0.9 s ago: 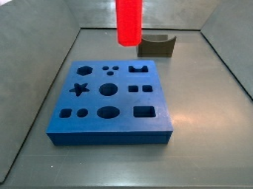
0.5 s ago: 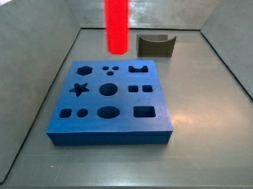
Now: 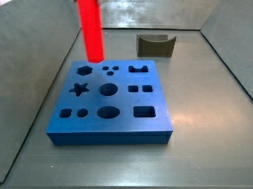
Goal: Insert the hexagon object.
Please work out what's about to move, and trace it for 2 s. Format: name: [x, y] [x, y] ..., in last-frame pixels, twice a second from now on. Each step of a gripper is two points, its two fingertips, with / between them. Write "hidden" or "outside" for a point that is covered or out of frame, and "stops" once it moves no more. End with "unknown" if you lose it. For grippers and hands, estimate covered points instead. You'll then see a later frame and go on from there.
red hexagonal peg: [91, 29] [78, 38] [77, 39] [81, 45] [81, 54]
robot gripper: [80, 12]/[100, 16] [66, 22]/[85, 26] [65, 23]/[83, 28] [70, 30]/[88, 35] [72, 42]/[88, 47]

